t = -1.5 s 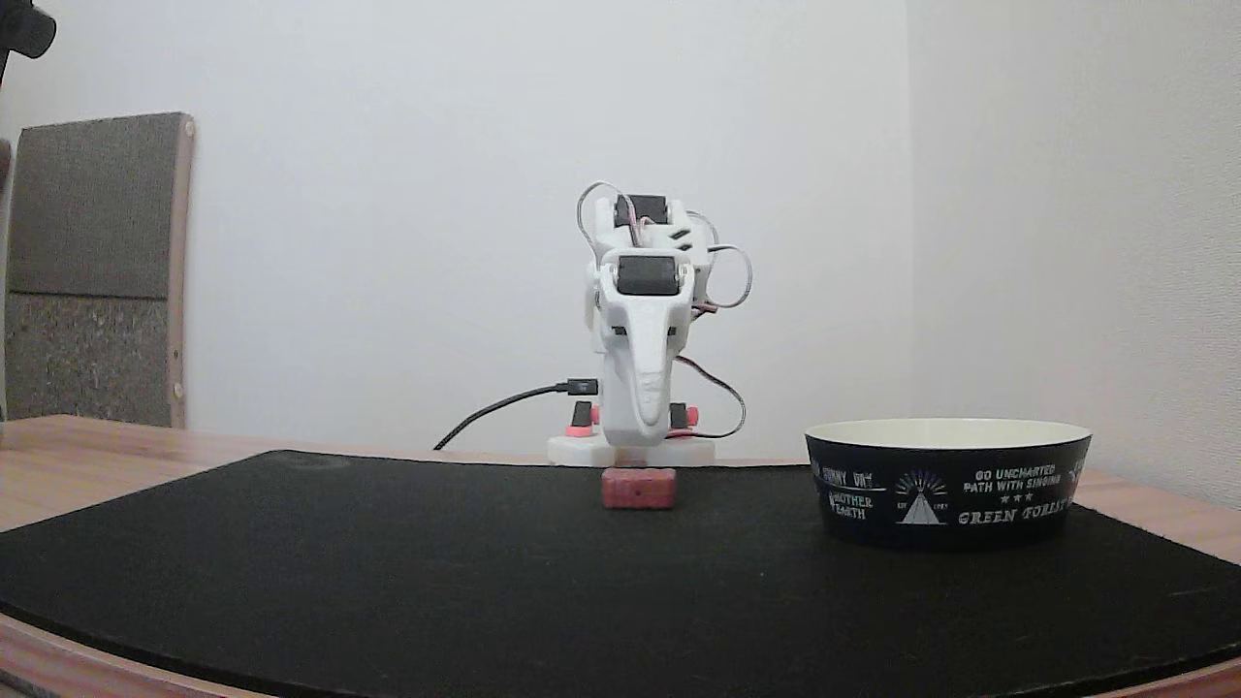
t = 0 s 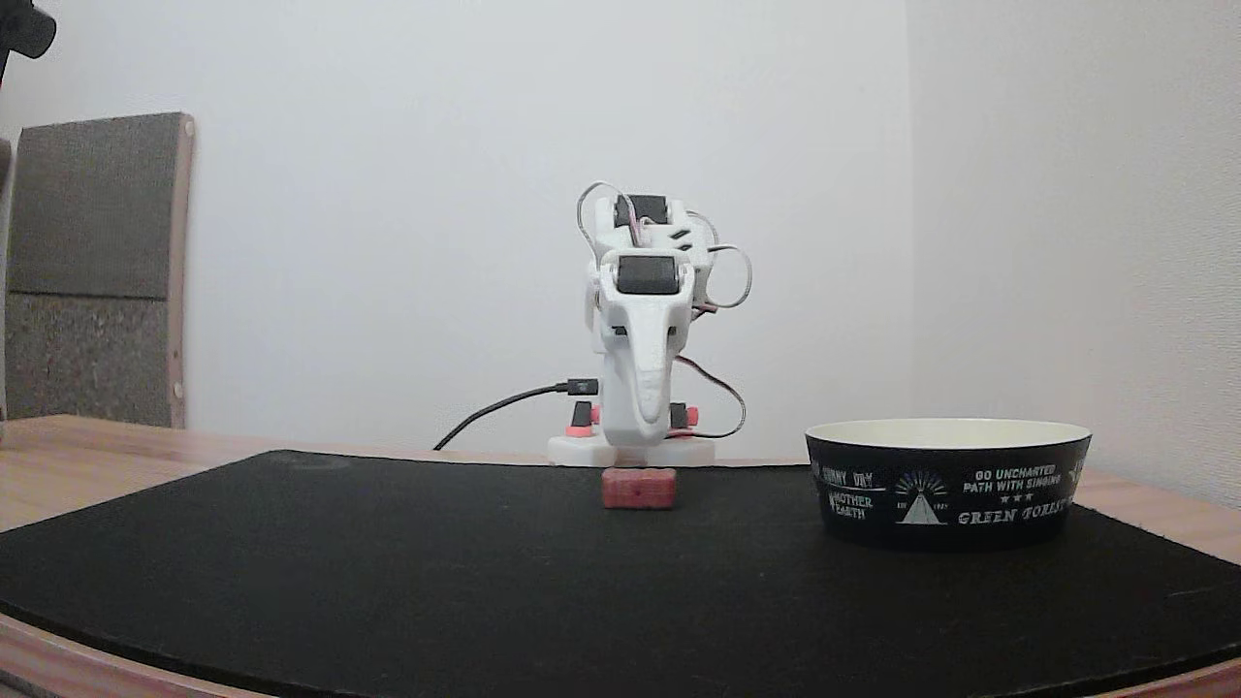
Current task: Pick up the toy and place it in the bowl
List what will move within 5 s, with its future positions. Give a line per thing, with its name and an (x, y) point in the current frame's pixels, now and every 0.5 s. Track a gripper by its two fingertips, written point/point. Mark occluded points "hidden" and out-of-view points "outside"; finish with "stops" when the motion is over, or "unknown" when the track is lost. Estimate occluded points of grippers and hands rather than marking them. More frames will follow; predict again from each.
red toy block: (638, 489) (638, 489) (638, 489) (638, 489) (638, 489) (638, 489) (643, 471) (667, 385) (686, 316) hidden hidden
white robot gripper: (652, 421)/(650, 430) (655, 438)/(650, 451) (659, 456)/(650, 471) (663, 461)/(651, 481) (655, 497)/(648, 494) (655, 507)/(649, 497) (663, 490)/(654, 481) (690, 392)/(679, 396) (724, 299)/(709, 325) (788, 225)/(766, 310) (852, 151)/(823, 296)

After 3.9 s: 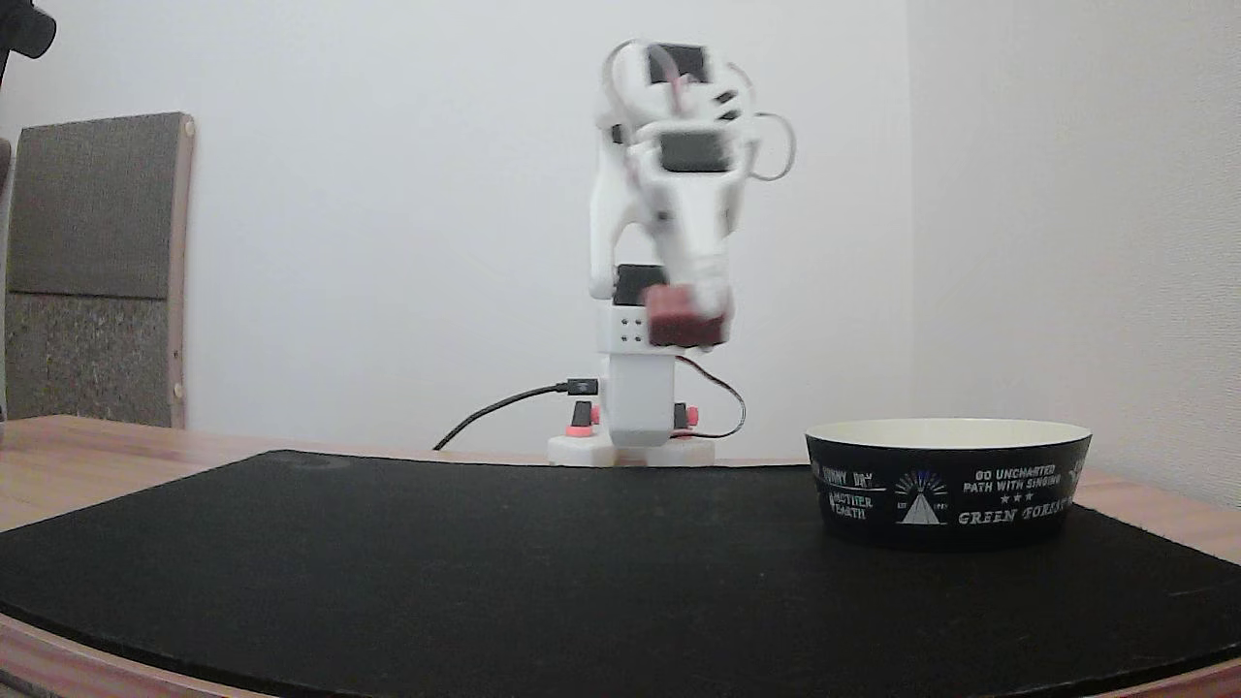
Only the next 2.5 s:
white robot gripper: (712, 314)/(698, 328) (775, 240)/(755, 313) (839, 165)/(811, 299) (708, 306)/(700, 354) (660, 395)/(658, 407) (652, 403)/(651, 416)

